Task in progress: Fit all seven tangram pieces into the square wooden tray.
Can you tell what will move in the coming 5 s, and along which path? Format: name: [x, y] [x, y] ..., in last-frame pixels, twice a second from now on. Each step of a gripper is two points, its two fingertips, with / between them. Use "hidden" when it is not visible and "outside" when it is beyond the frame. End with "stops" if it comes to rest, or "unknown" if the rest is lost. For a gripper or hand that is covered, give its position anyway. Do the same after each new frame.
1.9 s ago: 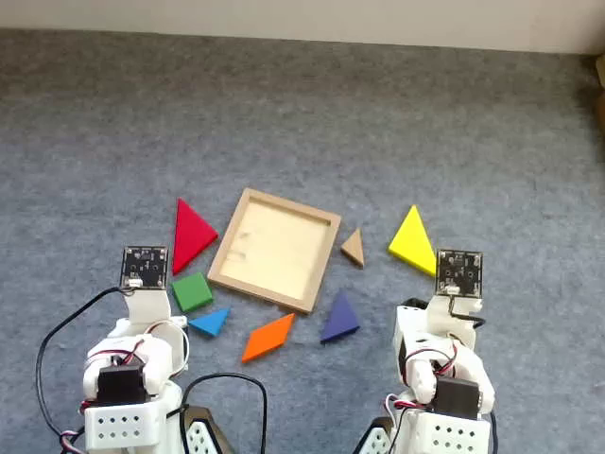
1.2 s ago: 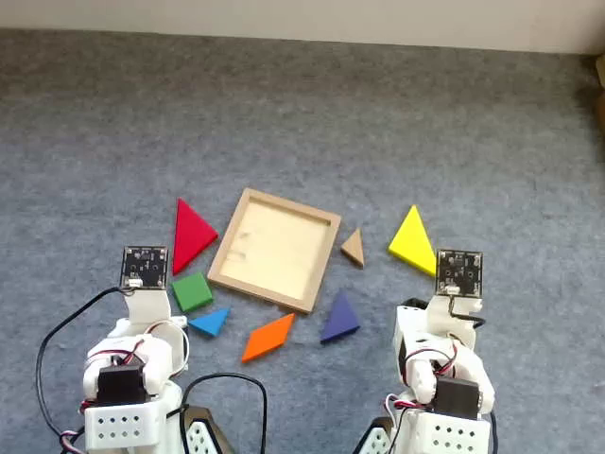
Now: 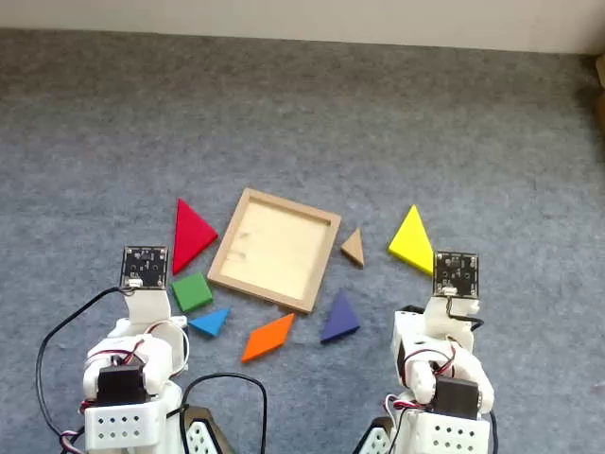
large yellow triangle: [414, 243] [414, 243] [414, 243] [414, 243] [414, 243] [414, 243] [414, 243] [416, 241] [419, 239] [378, 238] [327, 238]
right gripper: [434, 340]/[425, 339] [448, 305]/[437, 303] [443, 241]/[419, 241] [426, 236]/[385, 239] [422, 237]/[376, 243] [424, 242]/[377, 251] [424, 242]/[379, 250] [429, 237]/[387, 244] [434, 233]/[395, 238] [393, 232]/[355, 234] [340, 232]/[303, 232]

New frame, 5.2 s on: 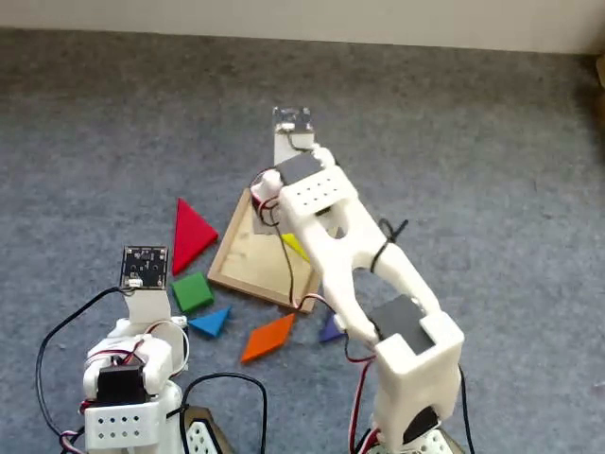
large yellow triangle: [306, 237] [301, 253] [305, 255] [311, 259] stops
left gripper: [153, 333]/[153, 326] [153, 333]/[153, 326] [153, 333]/[153, 326] [153, 333]/[153, 326] [153, 333]/[153, 326] [153, 333]/[153, 326] [153, 333]/[153, 326] [151, 330]/[153, 325] [144, 316]/[152, 314] [141, 293]/[153, 296] [158, 255]/[192, 264]
right gripper: [320, 232]/[282, 231] [316, 252]/[281, 238] [320, 250]/[283, 236] [325, 253]/[283, 250] [342, 259]/[301, 259] [362, 265]/[323, 267] [423, 302]/[382, 301] [434, 336]/[401, 330] [432, 344]/[408, 339] [426, 337]/[416, 334] [426, 337]/[416, 334]

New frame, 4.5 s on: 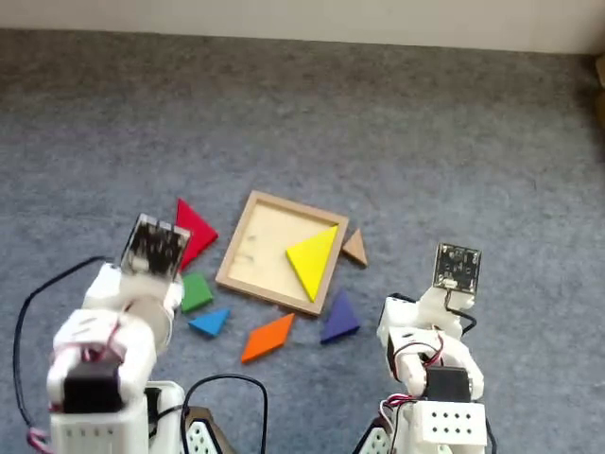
large red triangle: [190, 236] [190, 236] [190, 236] [186, 231] [184, 225] [190, 223] [199, 219] hidden hidden [289, 236] [275, 224]
left gripper: [141, 293]/[153, 296] [158, 255]/[192, 264] [172, 225]/[224, 239] [171, 223]/[216, 239] [169, 220]/[200, 239] [177, 218]/[203, 240] [203, 221]/[226, 242] [244, 230]/[264, 252] [277, 237]/[295, 260] [278, 225]/[298, 249] [263, 196]/[282, 212]

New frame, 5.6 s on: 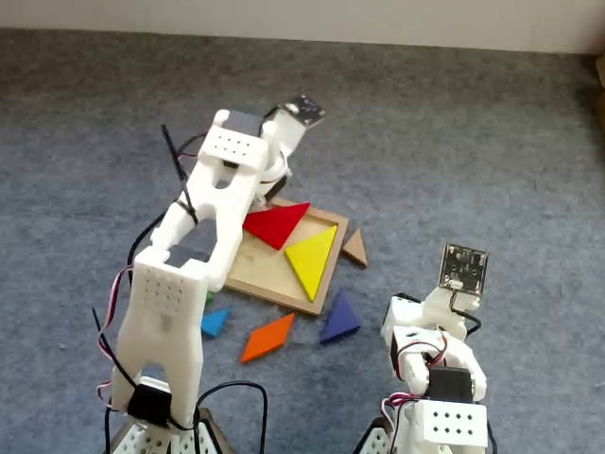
large red triangle: [275, 224] [282, 229] [281, 230] [279, 231] [291, 227] [302, 223] stops
green square: [192, 292] hidden hidden [192, 292] hidden hidden [192, 292] [192, 292] [192, 294] [189, 296] [183, 282]
left gripper: [254, 197]/[264, 204] [290, 216]/[301, 226] [264, 219]/[274, 229] [239, 222]/[247, 232] [257, 229]/[266, 238] [277, 225]/[286, 234] [268, 225]/[278, 234] [216, 260]/[237, 277] [176, 290]/[205, 314] [178, 284]/[207, 308] [173, 271]/[201, 292]

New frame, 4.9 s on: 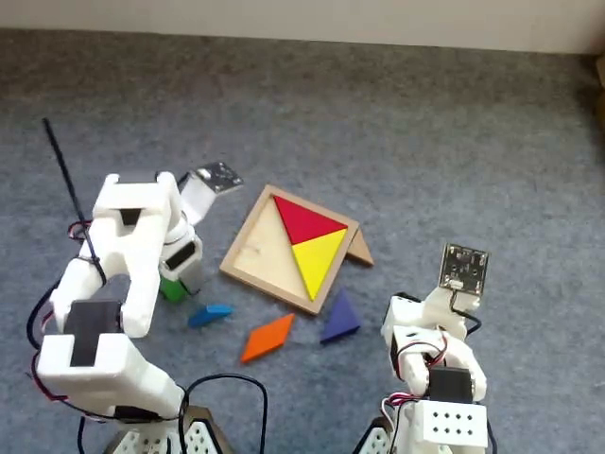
green square: [175, 285] [236, 261] [254, 257] [272, 253] [276, 253] [276, 253] [276, 253] [276, 253] [276, 253] [276, 253] hidden
left gripper: [164, 274]/[193, 295] [231, 248]/[252, 273] [248, 241]/[269, 268] [265, 235]/[286, 263] [241, 262]/[264, 290] [206, 297]/[232, 324] [195, 308]/[214, 329] [204, 293]/[215, 307] [233, 268]/[243, 282] [256, 274]/[265, 288] [274, 292]/[281, 307]

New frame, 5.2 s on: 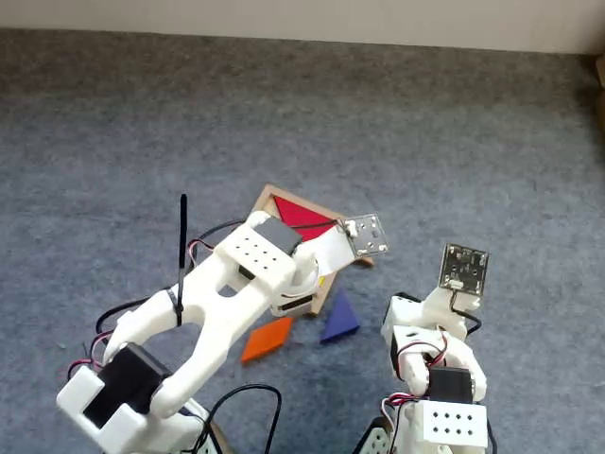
large yellow triangle: [318, 258] [317, 247] stops
large red triangle: [304, 222] [302, 212] stops
orange parallelogram: [268, 338] [267, 337] [268, 337] [268, 337] [268, 337] [268, 337] [268, 337] [266, 336] [259, 304] [254, 237] [258, 207]
left gripper: [281, 299]/[287, 315] [280, 266]/[289, 286] [281, 248]/[293, 272] [249, 229]/[263, 248] [250, 241]/[263, 260] [253, 275]/[267, 296] [251, 315]/[272, 341] [256, 328]/[281, 354] [250, 297]/[269, 316] [244, 230]/[264, 247] [249, 201]/[269, 218]

